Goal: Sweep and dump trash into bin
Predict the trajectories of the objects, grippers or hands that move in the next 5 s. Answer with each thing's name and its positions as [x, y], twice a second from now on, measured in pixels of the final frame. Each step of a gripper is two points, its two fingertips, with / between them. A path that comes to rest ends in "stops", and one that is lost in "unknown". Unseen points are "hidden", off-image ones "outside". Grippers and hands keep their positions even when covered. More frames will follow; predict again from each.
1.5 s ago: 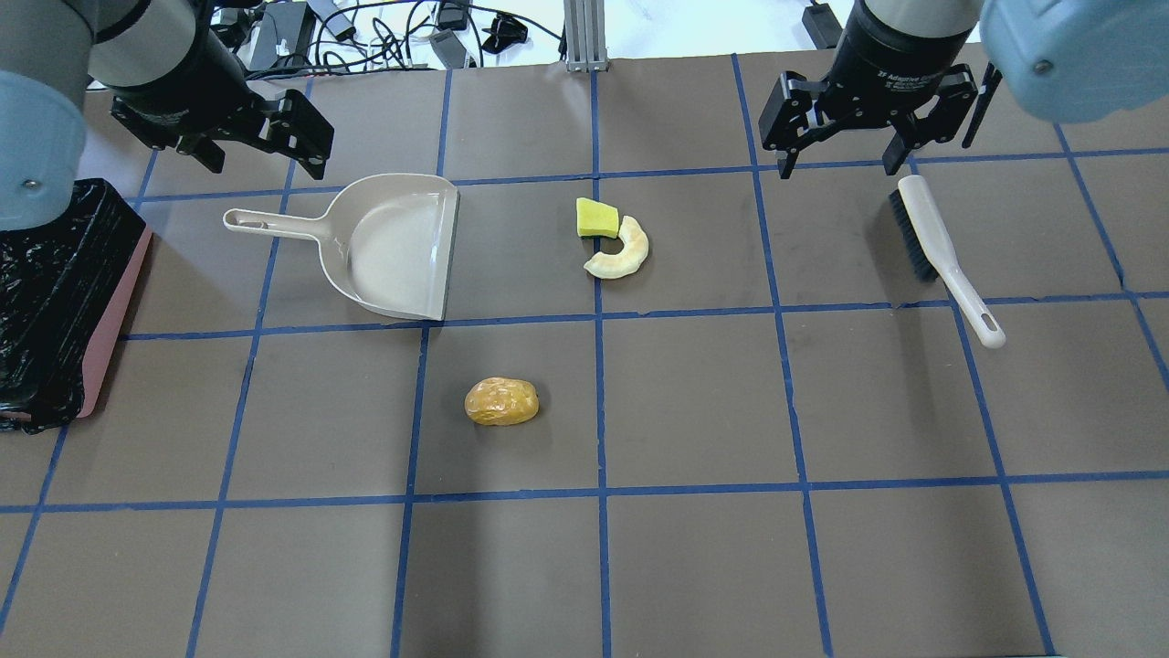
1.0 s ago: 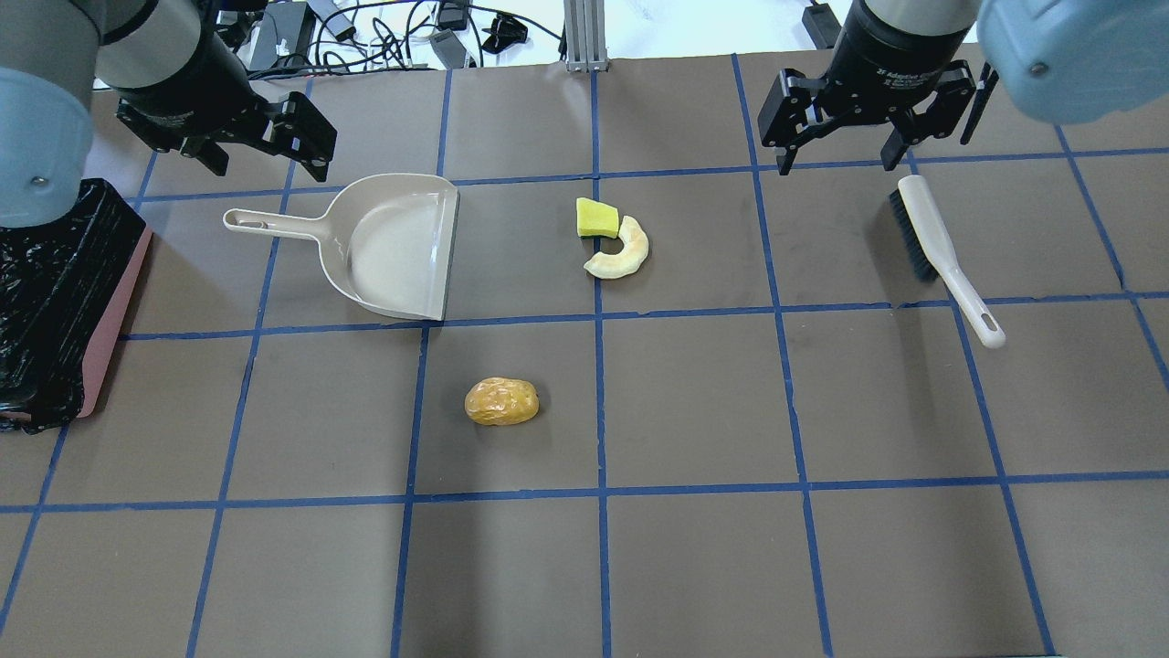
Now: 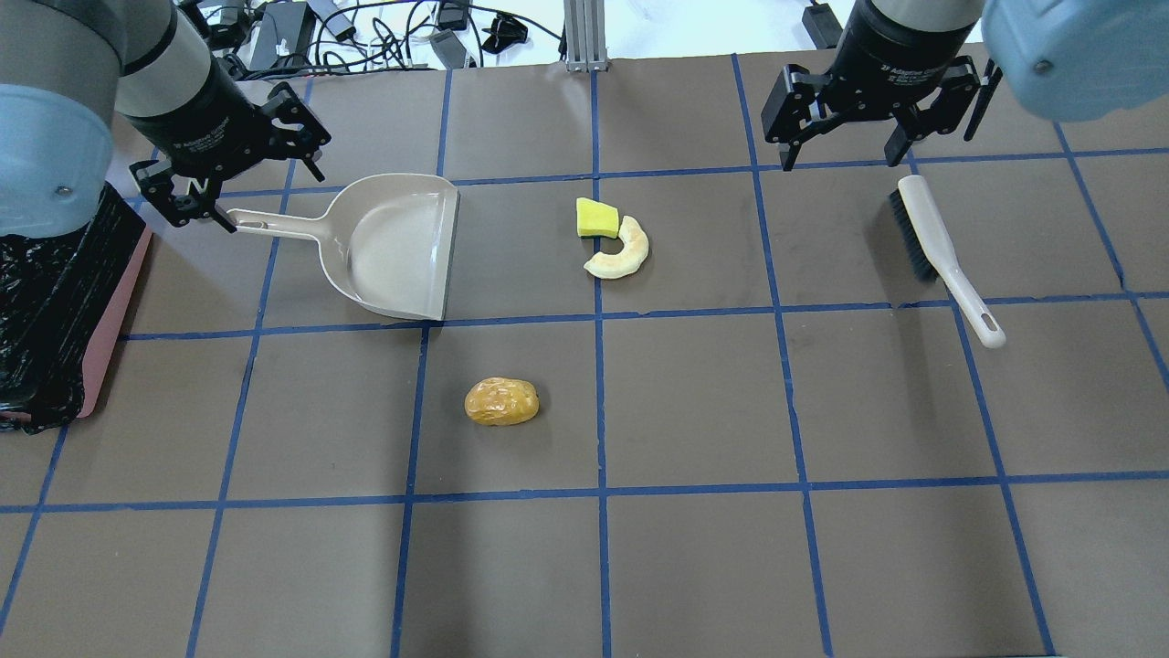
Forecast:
robot's left gripper: [238, 224]/[318, 178] [227, 243]/[299, 188] [225, 248]/[264, 179] [241, 213]/[250, 147] [233, 186]/[237, 126] [240, 195]/[253, 143] [248, 225]/[263, 174] [250, 232]/[267, 181] [243, 238]/[263, 187] [248, 250]/[267, 202] [254, 248]/[266, 216]
robot's right gripper: [788, 163]/[884, 160] [795, 162]/[891, 159] [856, 160]/[949, 156] [900, 188]/[986, 183] [909, 212]/[989, 205] [919, 258]/[993, 250] [928, 305]/[1001, 295] [937, 314]/[1010, 302] [933, 315]/[1004, 304] [933, 317]/[996, 308] [934, 317]/[993, 310]

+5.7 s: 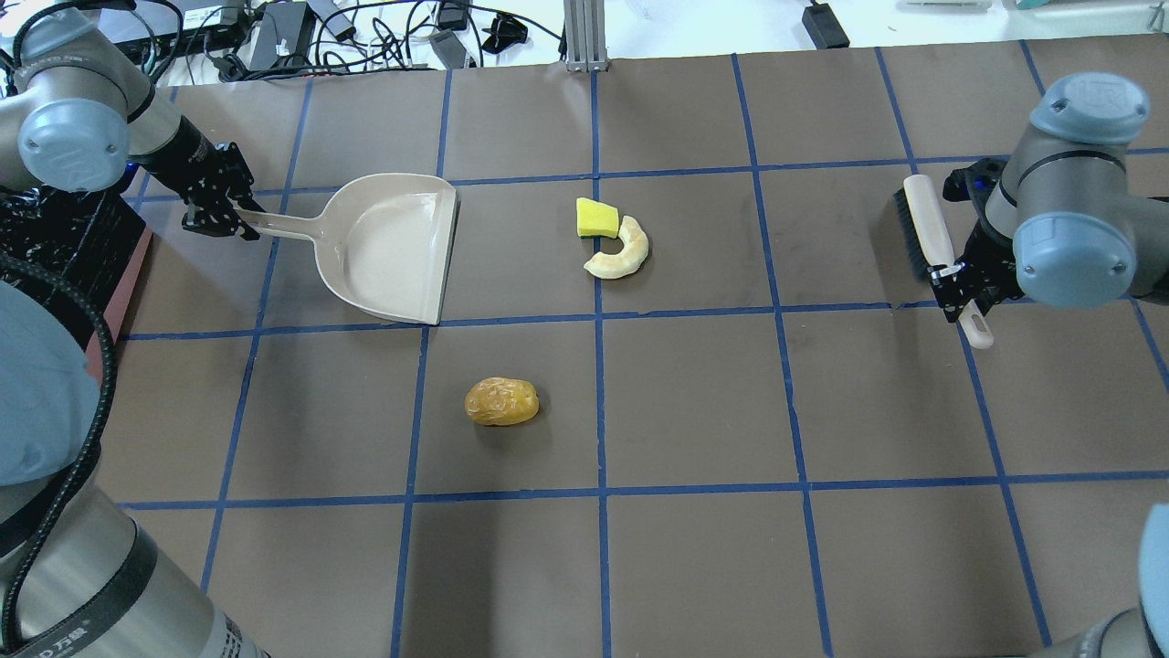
beige dustpan: [362, 247] [356, 232] [356, 221] [368, 217] [379, 212] [403, 211] [438, 212] [471, 215] [487, 224] [508, 228] [529, 222]
white hand brush with black bristles: [939, 254] [941, 249] [920, 239] [853, 221] [787, 203] [738, 208] [702, 230] [667, 251] [653, 263] [626, 277] [609, 274]
yellow sponge piece: [597, 218] [597, 218] [597, 218] [597, 218] [597, 218] [597, 218] [597, 218] [597, 218] [595, 218] [550, 214] [533, 207]
pale curved peel: [621, 250] [621, 250] [621, 250] [621, 250] [621, 250] [621, 250] [621, 250] [621, 250] [615, 252] [583, 258] hidden
robot's left gripper: [256, 240]/[263, 222] [248, 229]/[254, 210] [239, 216]/[244, 197] [238, 198]/[243, 178] [263, 192]/[268, 172] [286, 207]/[292, 188] [316, 219]/[321, 201] [363, 213]/[364, 195] [383, 227]/[383, 209] [406, 236]/[406, 218] [423, 228]/[423, 209]
robot's right gripper: [946, 316]/[978, 313] [953, 313]/[973, 311] [950, 298]/[970, 297] [894, 252]/[914, 250] [799, 251]/[818, 249] [718, 273]/[738, 272] [690, 292]/[709, 292] [668, 309]/[687, 309] [649, 321]/[668, 321] [627, 333]/[646, 333] [592, 338]/[610, 339]

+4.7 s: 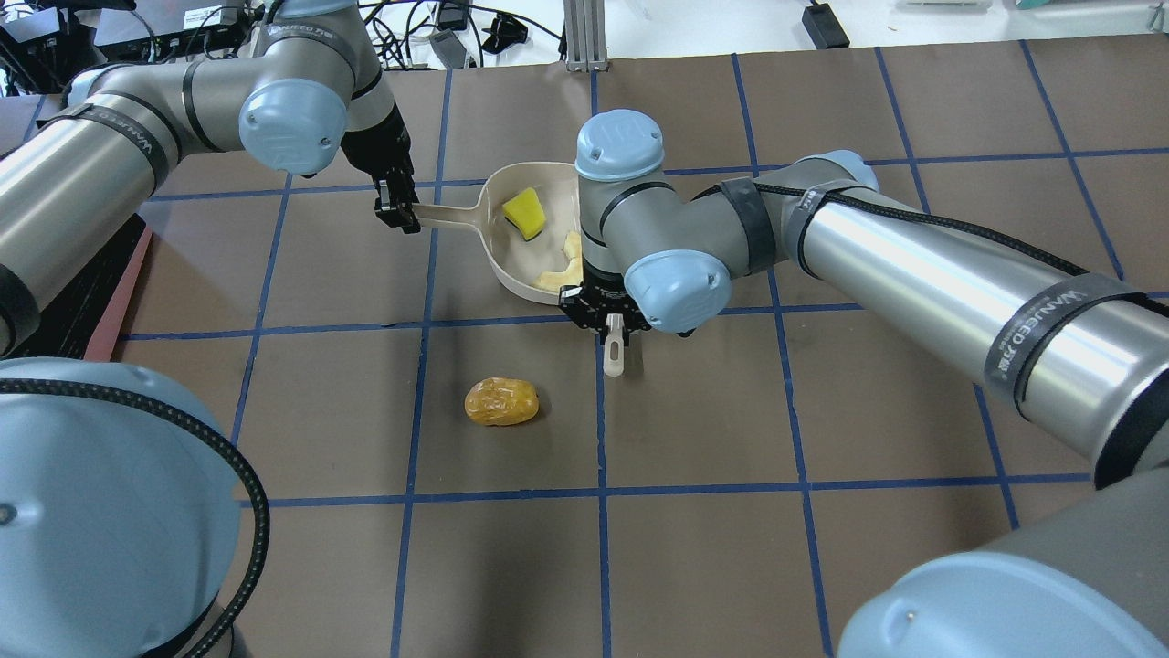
beige dustpan: [519, 228] [537, 218] [548, 206] [544, 198] [512, 196] [454, 197] [415, 252] [382, 325] [363, 382] [381, 389] [399, 397]
white hand brush with black bristles: [612, 283] [607, 267] [614, 251] [640, 237] [665, 252] [671, 307] [648, 349] [616, 387] [586, 415] [563, 417] [539, 418]
yellow sponge piece: [524, 212] [540, 203] [551, 191] [547, 184] [514, 183] [457, 183] [417, 235] [383, 305] [363, 360] [381, 367] [399, 375]
pale curved peel: [566, 261] hidden [583, 227] [576, 226] [545, 226] [486, 229] [444, 285] [408, 358] [385, 415] [405, 422] [424, 430]
orange-brown potato-like lump: [502, 400] [502, 400] [502, 400] [502, 400] [502, 400] [502, 400] [502, 400] [502, 400] [499, 399] [485, 392] [471, 385]
robot's left gripper: [414, 233]/[414, 215] [433, 226]/[434, 207] [457, 218]/[458, 200] [455, 217]/[455, 199] [416, 216]/[416, 198] [348, 212]/[349, 193] [282, 278]/[287, 256] [230, 361]/[236, 338] [237, 402]/[241, 379] [240, 422]/[244, 398] [273, 420]/[277, 397]
robot's right gripper: [608, 339]/[626, 340] [590, 332]/[608, 333] [604, 308]/[623, 308] [641, 296]/[662, 297] [664, 309]/[685, 309] [672, 378]/[694, 377] [639, 412]/[661, 412] [611, 456]/[632, 456] [591, 471]/[613, 472] [576, 476]/[597, 477] [529, 482]/[549, 484]

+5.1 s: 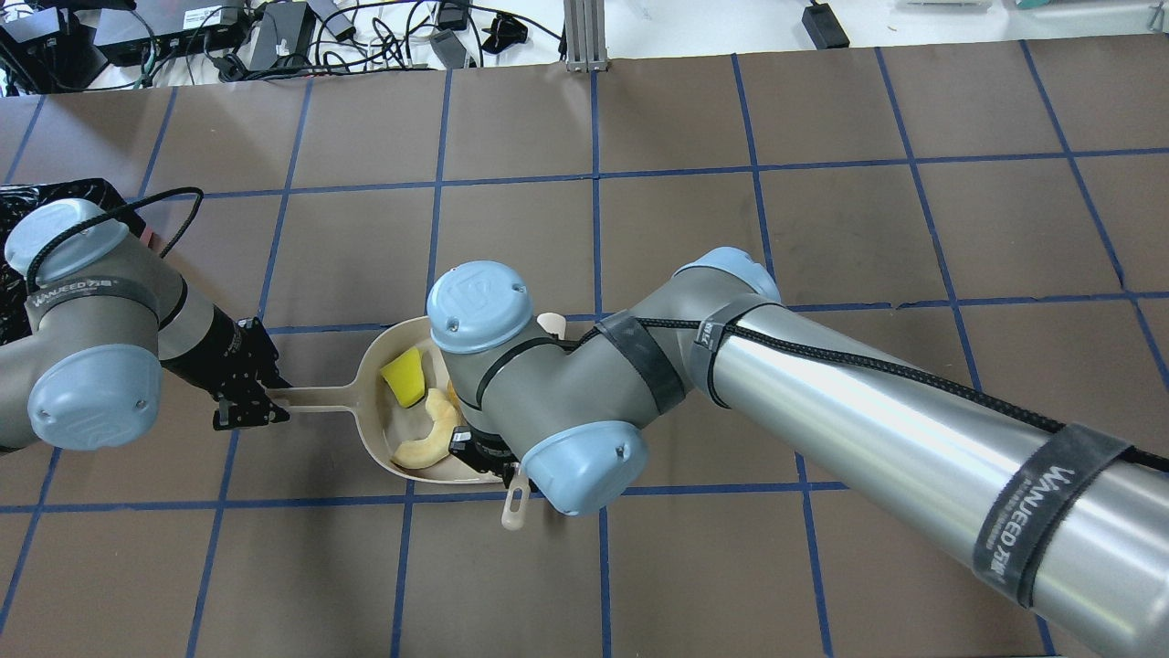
beige dustpan: [404, 398] [440, 392] [476, 385] [492, 375] [477, 343] [429, 283] [357, 225] [280, 218] [191, 216] [102, 229] [52, 242]
white hand brush with black bristles: [533, 419] [523, 409] [517, 398] [571, 356] [652, 302] [757, 240] [848, 198] [897, 194] [915, 206] [924, 218] [928, 225]
yellow sponge piece: [404, 377] hidden hidden [484, 351] [473, 322] [426, 266] [357, 213] [280, 207] [194, 204] [109, 217] hidden
pale curved peel: [429, 431] hidden hidden [511, 412] [501, 377] [456, 319] [391, 261] [312, 253] [221, 251] [132, 265] hidden
orange-brown potato-like lump: [468, 384] hidden hidden hidden [512, 300] [465, 241] [395, 184] [320, 176] [235, 174] [151, 189] hidden
robot's left gripper: [285, 420]/[288, 397] [323, 413]/[326, 390] [361, 400]/[364, 376] [375, 387]/[379, 364] [368, 368]/[371, 345] [313, 305]/[315, 282] [244, 259]/[246, 237] [160, 248]/[163, 226] [58, 244]/[64, 223] outside outside
robot's right gripper: [516, 482]/[536, 484] [469, 477]/[489, 480] [498, 464]/[519, 466] [560, 426]/[582, 427] [640, 379]/[663, 378] [768, 307]/[790, 308] [851, 259]/[873, 259] [902, 254]/[923, 253] [925, 266]/[945, 264] [936, 281]/[956, 279] [939, 284]/[959, 282]

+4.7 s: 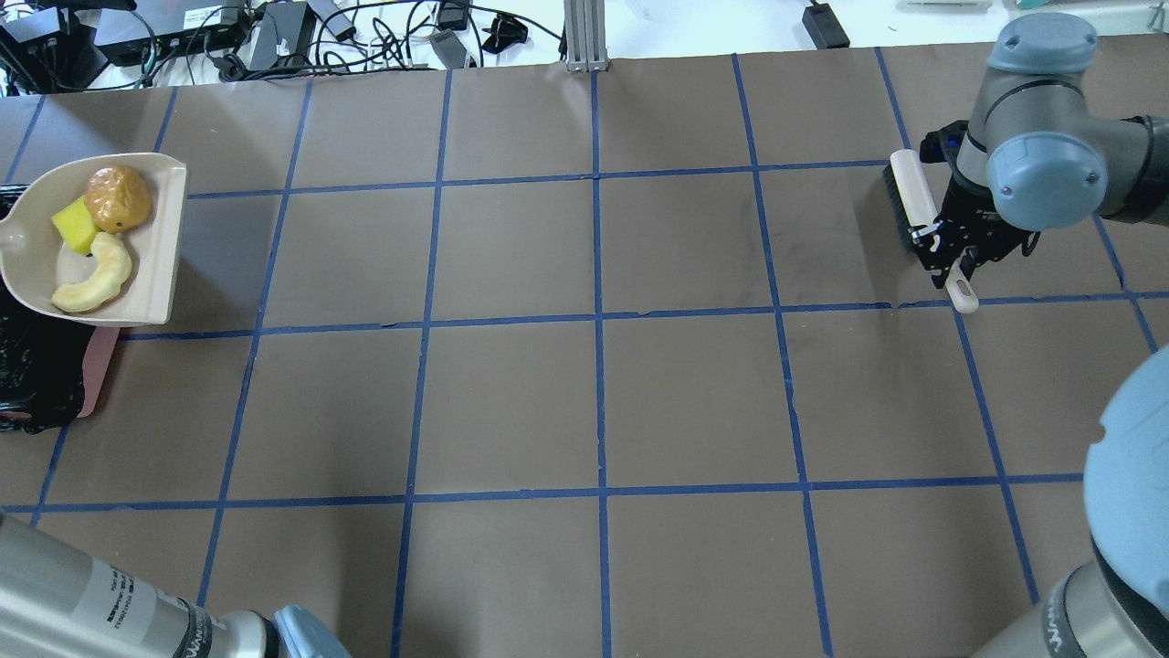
beige dustpan: [66, 238] [42, 246] [18, 253] [0, 256] hidden hidden hidden hidden hidden hidden hidden
yellow sponge piece: [75, 225] hidden hidden hidden hidden hidden hidden hidden hidden [0, 298] [0, 298]
pale curved peel: [97, 274] hidden hidden hidden hidden hidden [4, 331] hidden hidden hidden hidden
orange-brown potato-like lump: [117, 197] hidden hidden hidden hidden [79, 238] [85, 230] stops
robot's right gripper: [938, 283]/[958, 281] [939, 284]/[959, 282] [932, 287]/[963, 284] [924, 282]/[975, 277] [934, 237]/[1012, 228] [929, 205]/[1013, 199] [889, 177]/[980, 171] [813, 188]/[907, 183] [799, 196]/[892, 191] stops

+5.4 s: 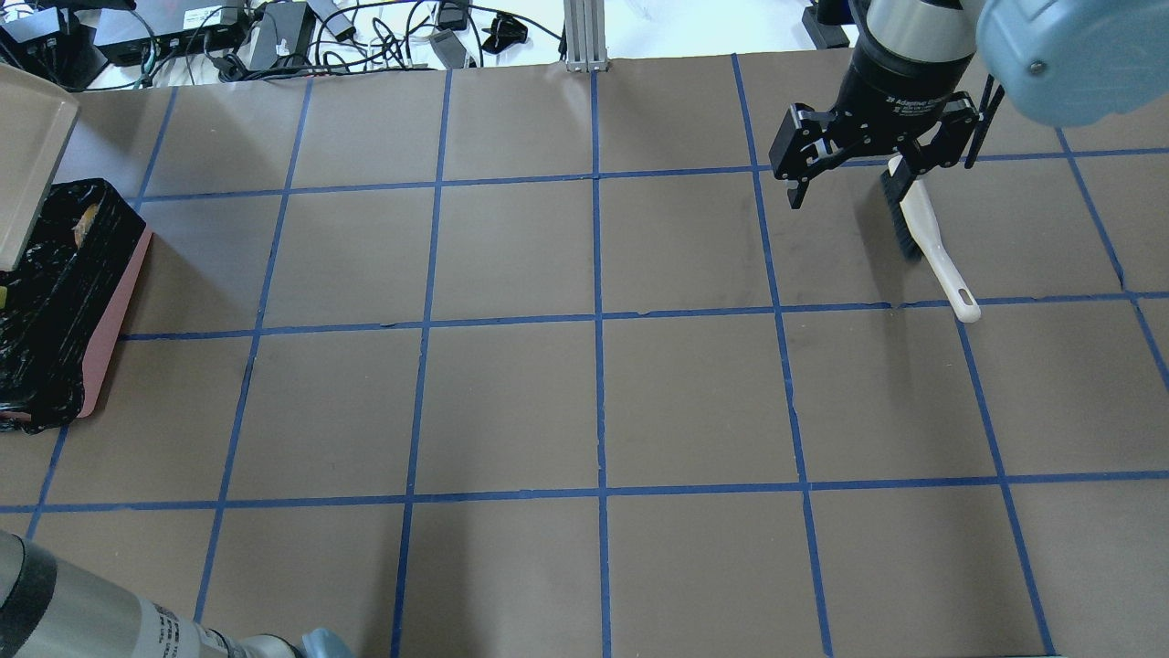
beige dustpan: [0, 154] [39, 140] [156, 123] [260, 137] [310, 178] [335, 208] [348, 224] [356, 242] stops
robot's left gripper: outside outside [17, 110]/[23, 86] [146, 145]/[149, 126] [197, 178]/[203, 162] [225, 199]/[233, 182] [237, 216]/[244, 199] [250, 238]/[256, 220] [249, 241]/[255, 221] [246, 244]/[256, 215] [214, 202]/[225, 153]
robot's right gripper: [796, 202]/[888, 196] [790, 194]/[880, 189] [791, 181]/[880, 175] [793, 191]/[884, 185] [803, 213]/[899, 209] [811, 216]/[910, 214] [826, 214]/[926, 210] [832, 213]/[935, 207] [833, 214]/[936, 208] [833, 212]/[935, 206] [819, 211]/[917, 207]

